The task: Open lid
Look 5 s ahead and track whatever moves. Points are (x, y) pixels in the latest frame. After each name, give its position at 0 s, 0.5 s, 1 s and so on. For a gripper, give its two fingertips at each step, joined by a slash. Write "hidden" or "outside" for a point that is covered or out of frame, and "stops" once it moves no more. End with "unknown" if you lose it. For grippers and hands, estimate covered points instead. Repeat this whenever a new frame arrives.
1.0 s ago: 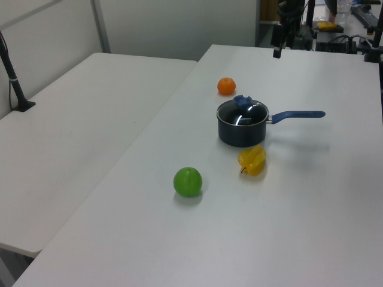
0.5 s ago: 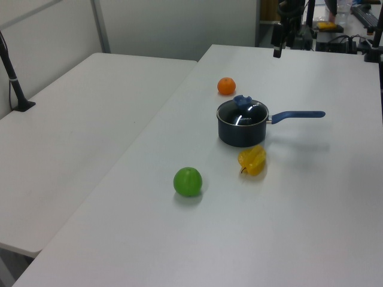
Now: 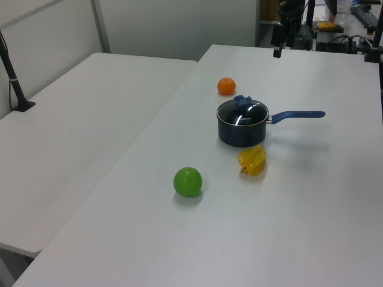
glass lid with blue knob: (242, 112) (242, 112) (242, 112) (242, 112) (242, 112) (242, 112) (242, 112) (242, 112) (241, 107) (245, 83) (272, 61)
gripper: (288, 47)/(276, 57) (288, 48)/(277, 58) (286, 52)/(276, 62) (278, 51)/(268, 61) (263, 69)/(253, 80) (250, 85)/(241, 96) (245, 93)/(237, 104) (244, 98)/(238, 108) (242, 96)/(237, 104) (247, 70)/(241, 77) (276, 46)/(269, 52)

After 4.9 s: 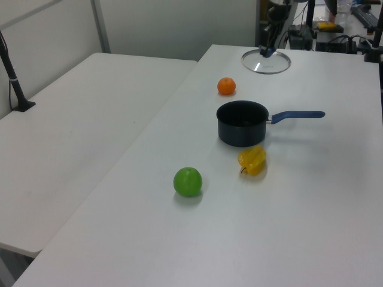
glass lid with blue knob: (266, 61) (289, 60) (289, 75) (284, 87) (281, 91) (280, 93) stops
gripper: (269, 49)/(262, 55) (294, 46)/(288, 51) (291, 63)/(285, 69) (286, 77)/(280, 83) (284, 81)/(279, 87) (283, 83)/(278, 89) (282, 84)/(277, 90) (283, 81)/(276, 90) (283, 68)/(275, 77) (279, 54)/(269, 63) (274, 69)/(265, 79)

